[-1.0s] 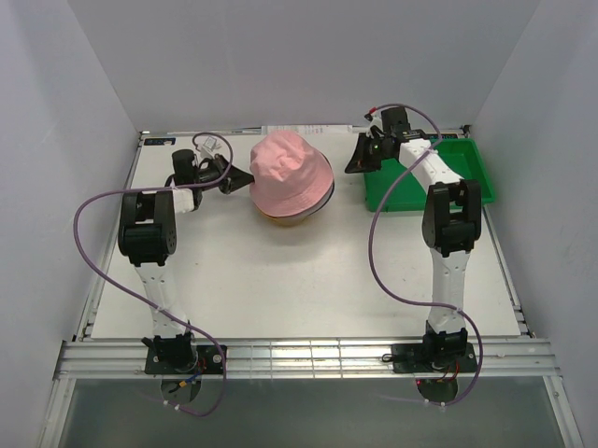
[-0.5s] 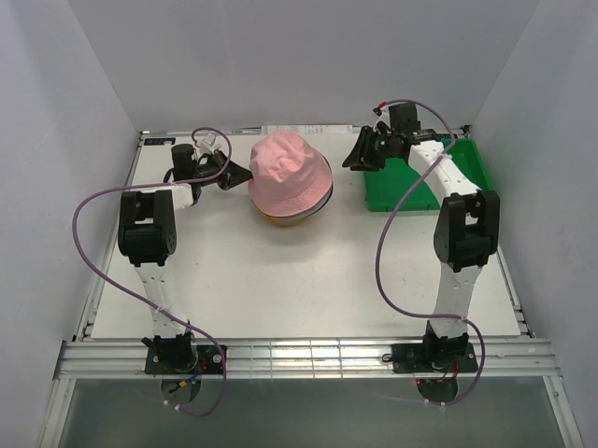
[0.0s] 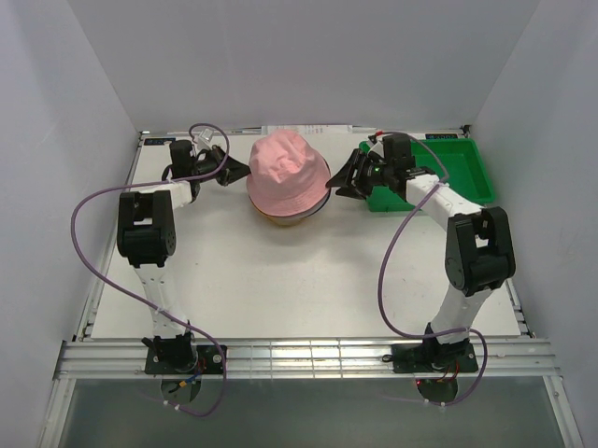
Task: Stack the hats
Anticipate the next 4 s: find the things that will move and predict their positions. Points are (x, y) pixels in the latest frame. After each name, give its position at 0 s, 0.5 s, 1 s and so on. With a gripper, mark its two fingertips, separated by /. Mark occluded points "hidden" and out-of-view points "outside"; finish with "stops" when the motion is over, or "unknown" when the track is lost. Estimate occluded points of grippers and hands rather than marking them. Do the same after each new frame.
robot's left gripper: (253, 169)/(253, 169) (253, 169)/(253, 169) (252, 168)/(252, 168) (252, 169)/(252, 169) (252, 169)/(252, 169) (252, 170)/(252, 170) (253, 172)/(253, 172) (249, 170)/(253, 162) (237, 148)/(242, 140)
robot's right gripper: (327, 184)/(335, 191) (321, 187)/(326, 194) (323, 188)/(323, 189) (321, 187)/(323, 190) (320, 186)/(321, 187) (320, 191)/(320, 191) (319, 191)/(319, 191) (320, 194)/(321, 195) (319, 188)/(327, 195)

